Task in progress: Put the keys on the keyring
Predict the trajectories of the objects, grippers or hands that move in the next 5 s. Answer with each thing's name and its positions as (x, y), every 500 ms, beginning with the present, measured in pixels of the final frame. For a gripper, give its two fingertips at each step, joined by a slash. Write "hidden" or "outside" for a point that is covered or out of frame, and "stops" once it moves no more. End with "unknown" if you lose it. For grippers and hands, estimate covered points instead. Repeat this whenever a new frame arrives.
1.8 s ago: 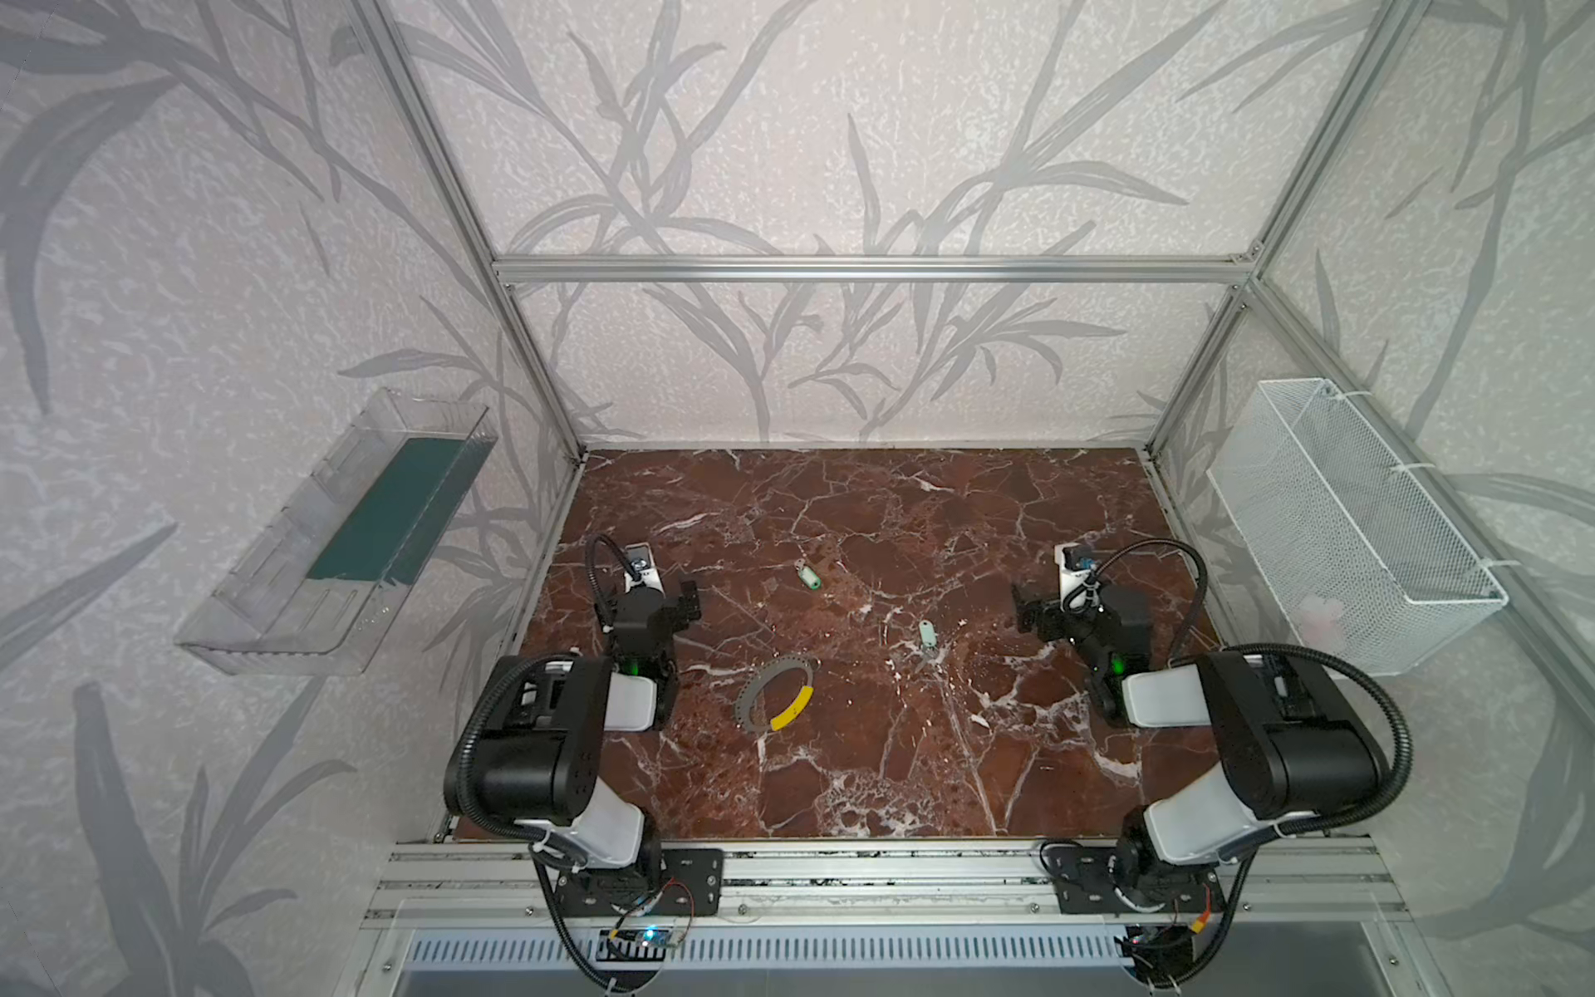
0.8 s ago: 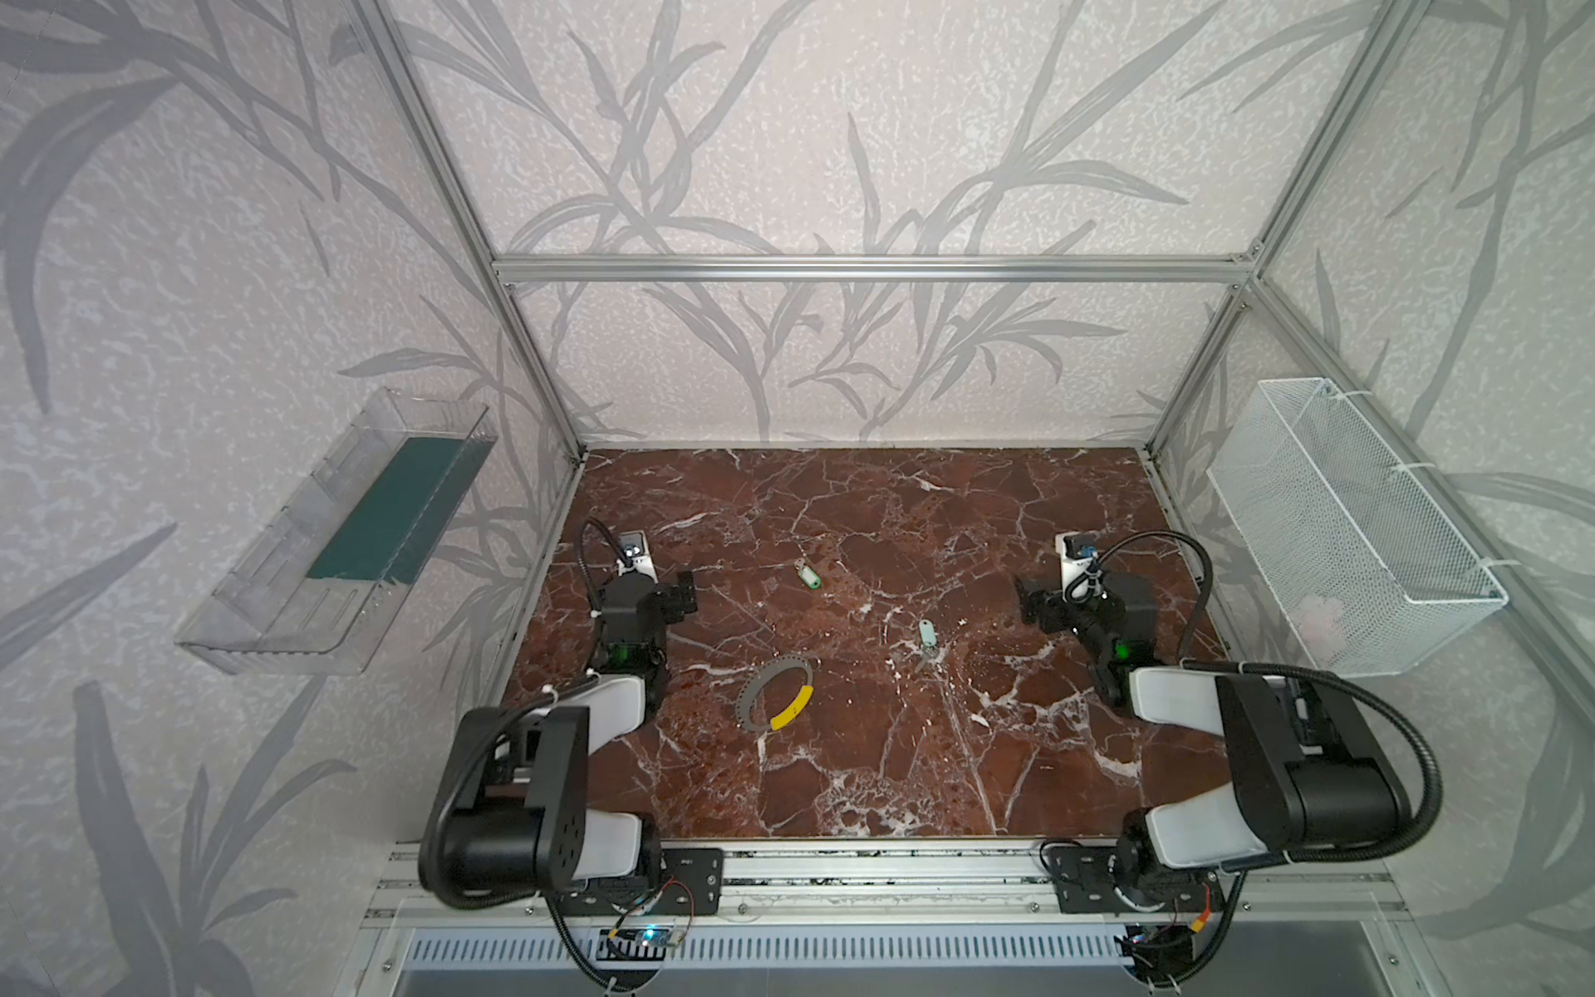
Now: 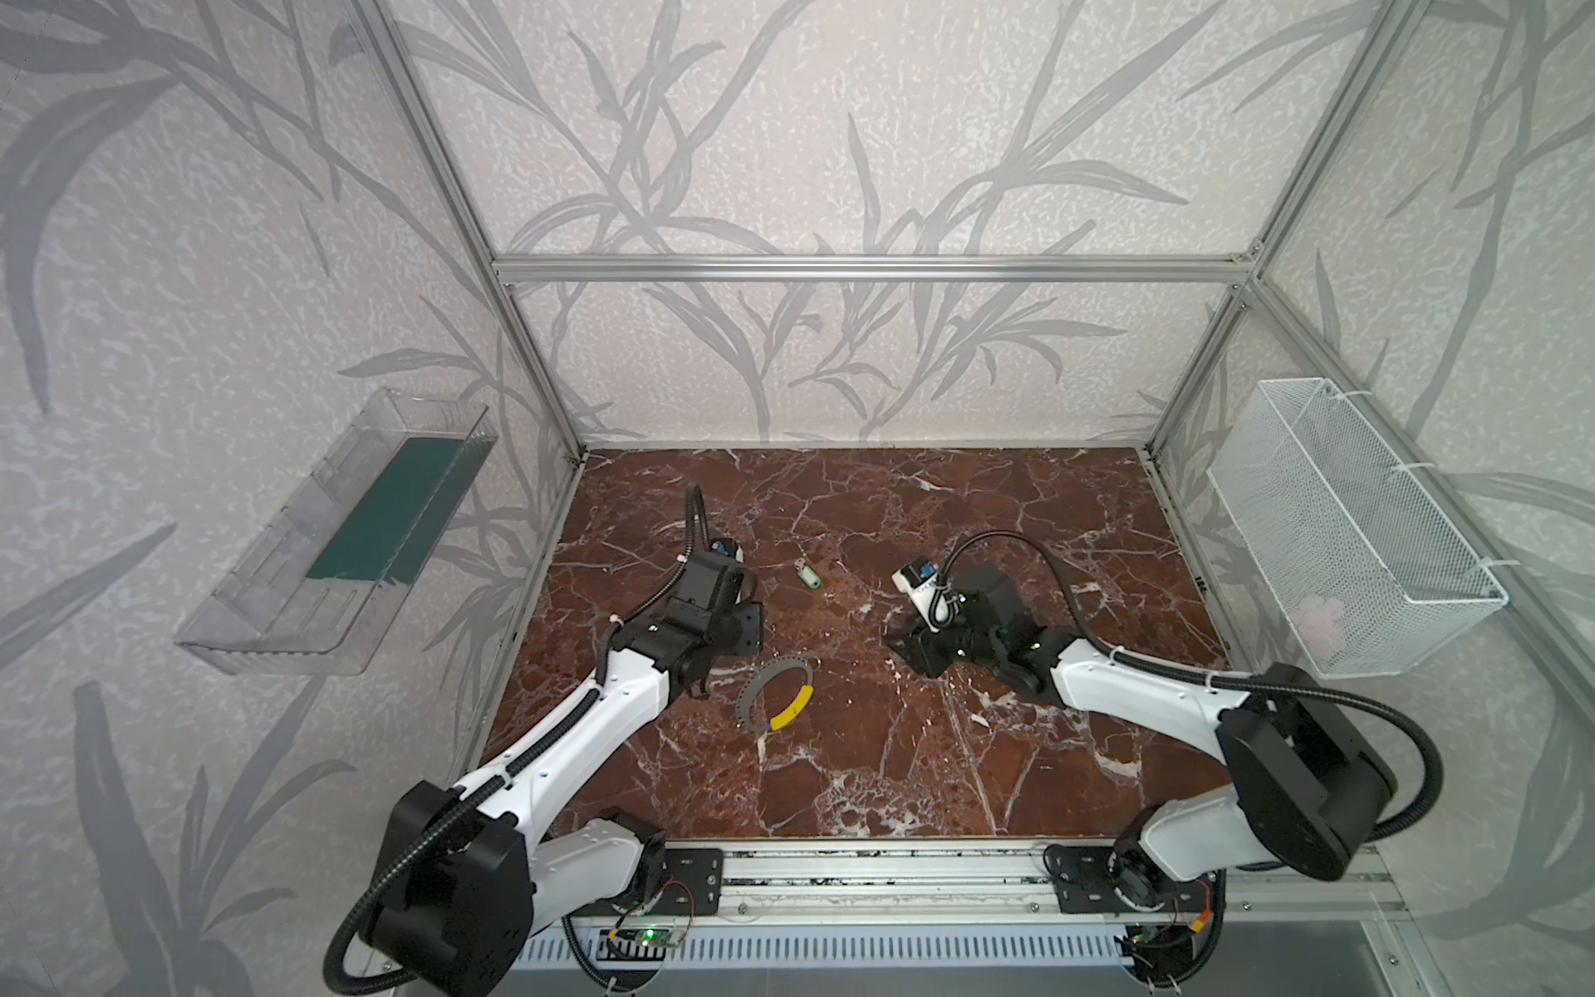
large metal keyring with yellow grip: (775, 693) (775, 693) (775, 693) (775, 692) (792, 671) (824, 650) (849, 653) (874, 657) (884, 664) stops
left gripper: (760, 613)/(755, 651) (764, 608)/(759, 643) (765, 602)/(760, 637) (767, 601)/(762, 634) (771, 605)/(766, 627) (793, 614)/(789, 624) (831, 620)/(829, 630) (869, 626)/(869, 636) (886, 632)/(886, 642) stops
right gripper: (885, 633)/(897, 651) (834, 654)/(845, 667) (816, 661)/(826, 671) (815, 659)/(824, 669) (824, 637)/(831, 647) (844, 616)/(849, 626) (865, 621)/(867, 631) (885, 626)/(886, 636) (897, 631)/(897, 641) stops

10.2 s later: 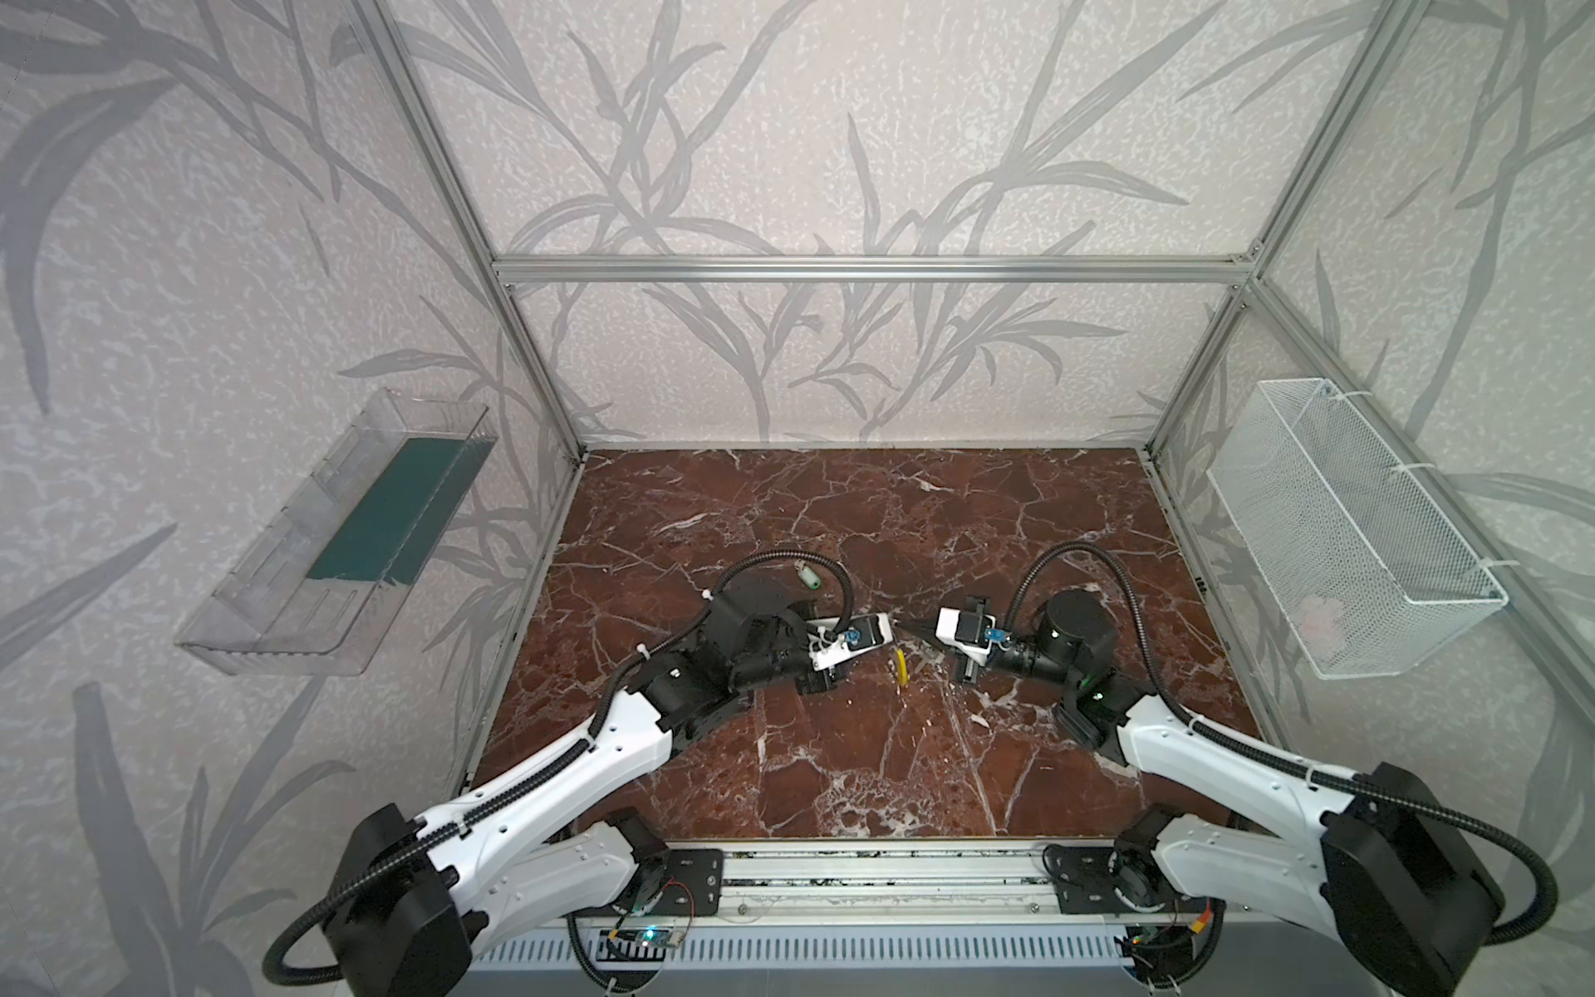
large metal keyring with yellow grip: (897, 661) (900, 661) (897, 663) (905, 663) (900, 668) (907, 675) (888, 686) stops
left gripper: (895, 633)/(892, 641) (890, 628)/(887, 636) (890, 626)/(887, 633) (902, 623)/(900, 633) (905, 626)/(902, 636) (912, 633)/(910, 643) (885, 619)/(879, 633) (865, 628)/(857, 642) (894, 650)/(887, 663) (907, 654)/(899, 667) (909, 651)/(902, 664)
right gripper: (907, 631)/(910, 641) (905, 628)/(907, 638) (907, 628)/(910, 638) (907, 631)/(910, 641) (910, 636)/(912, 646) (907, 638)/(910, 648) (905, 642)/(910, 652) (915, 630)/(923, 643) (951, 599)/(963, 624) (970, 594)/(984, 624) (973, 599)/(986, 627)

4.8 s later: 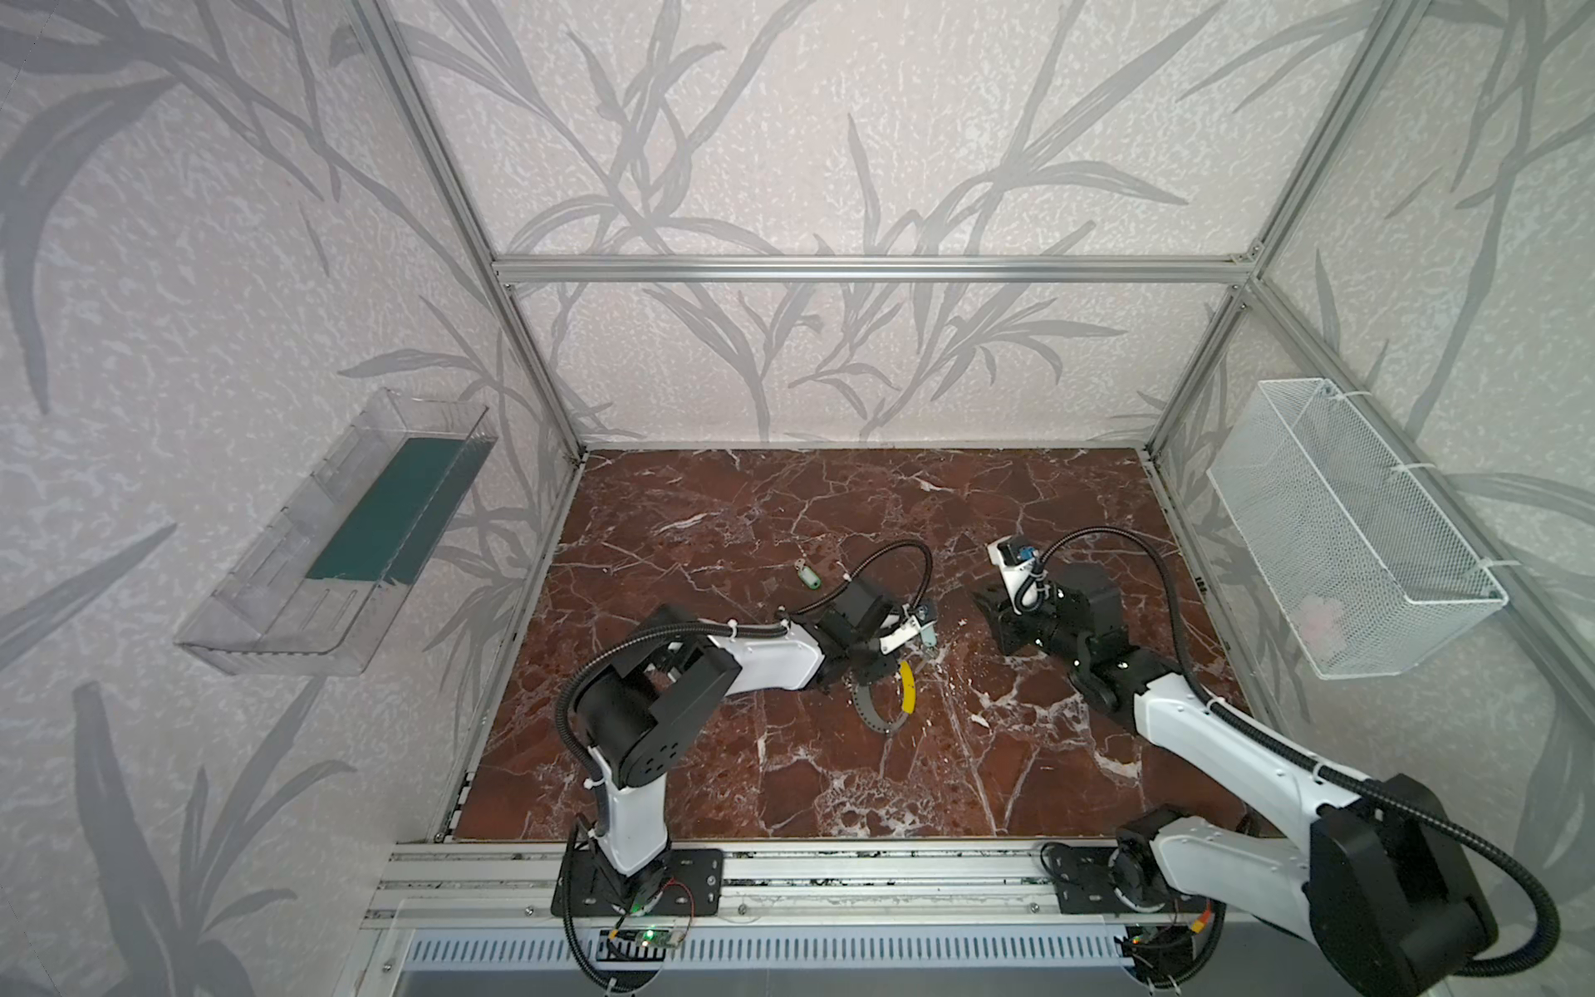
right gripper: (974, 596)/(987, 626) (972, 604)/(984, 628) (970, 612)/(980, 630) (935, 631)/(940, 644) (913, 647)/(915, 655) (904, 652)/(906, 660) (900, 653)/(902, 661) (900, 653)/(902, 661) (897, 647)/(899, 655) stops

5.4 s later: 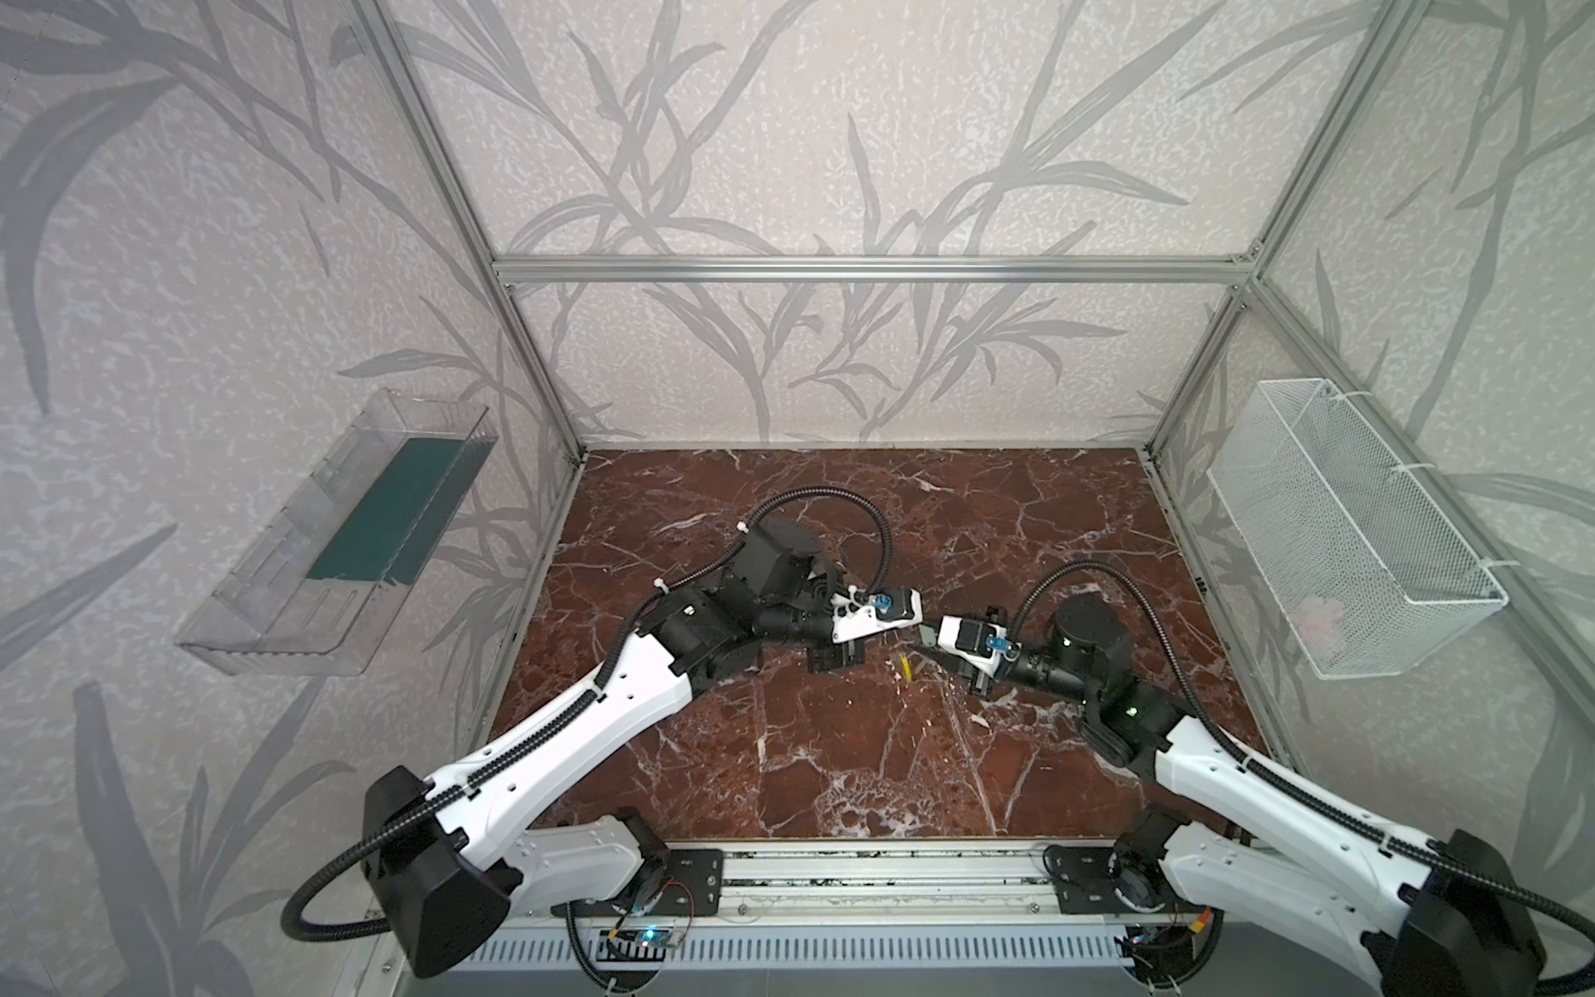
large metal keyring with yellow grip: (905, 661) (902, 680) (885, 683) (903, 671) (906, 674) (902, 682) (890, 678) (882, 679) (893, 691) stops

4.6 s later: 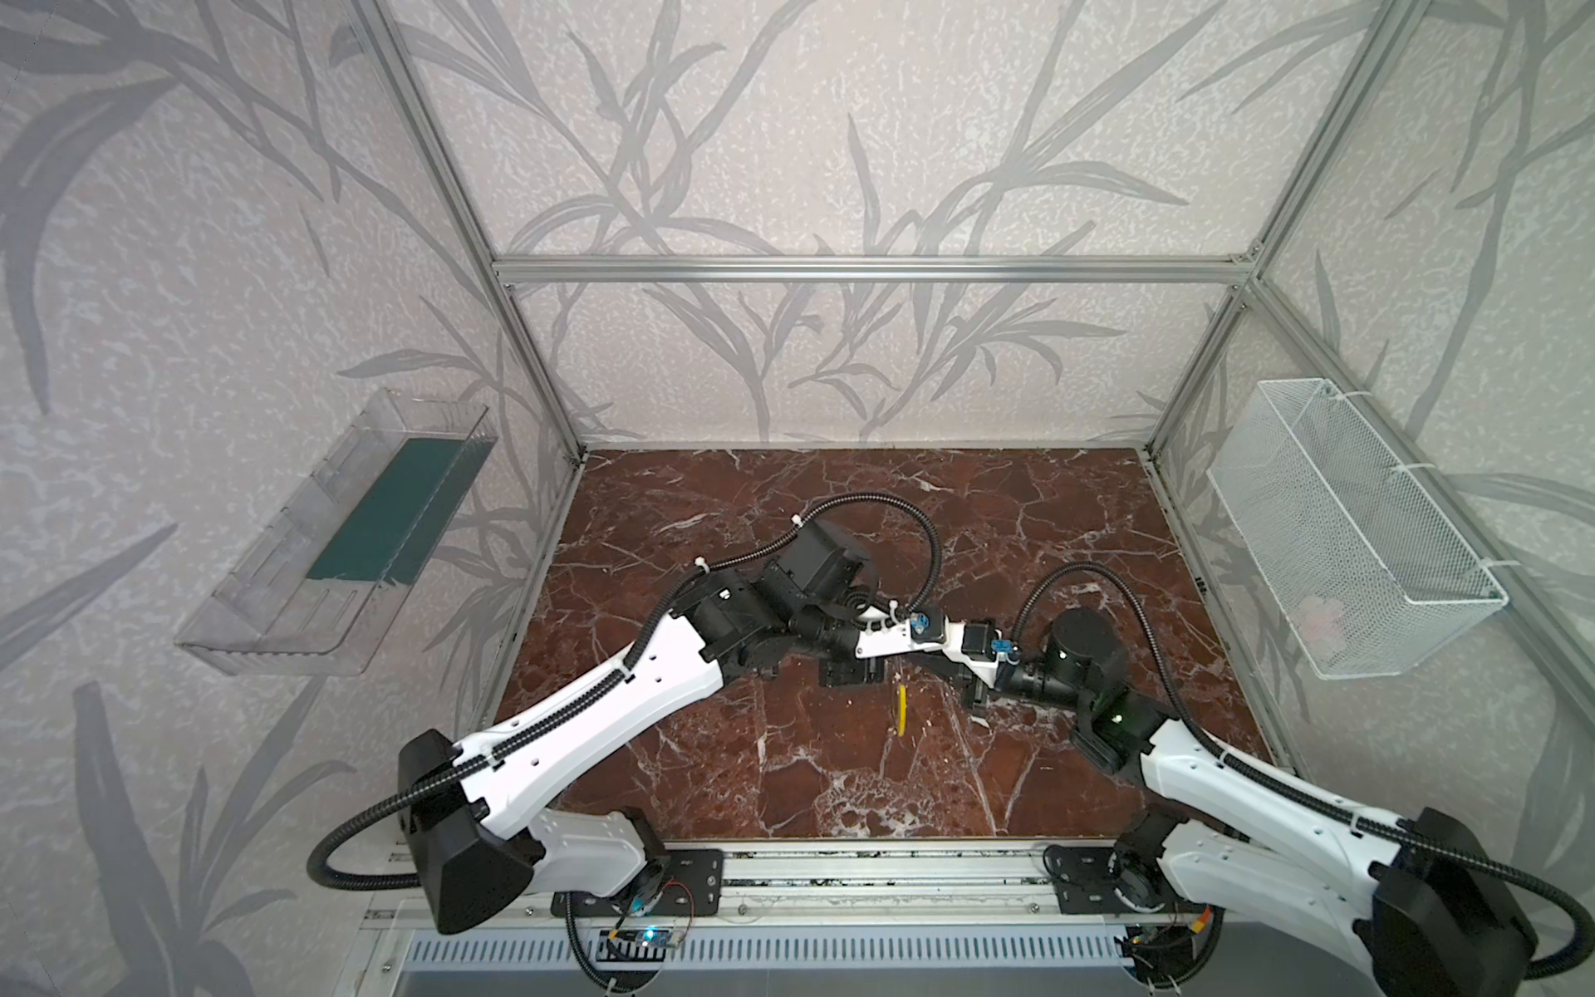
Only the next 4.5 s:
left gripper: (927, 643)/(922, 653) (908, 643)/(905, 653) (893, 643)/(891, 653) (902, 639)/(899, 649) (919, 630)/(914, 640) (935, 641)/(930, 651) (935, 644)/(930, 654) (926, 645)/(921, 654) (909, 642)/(904, 652) (906, 639)/(901, 649)

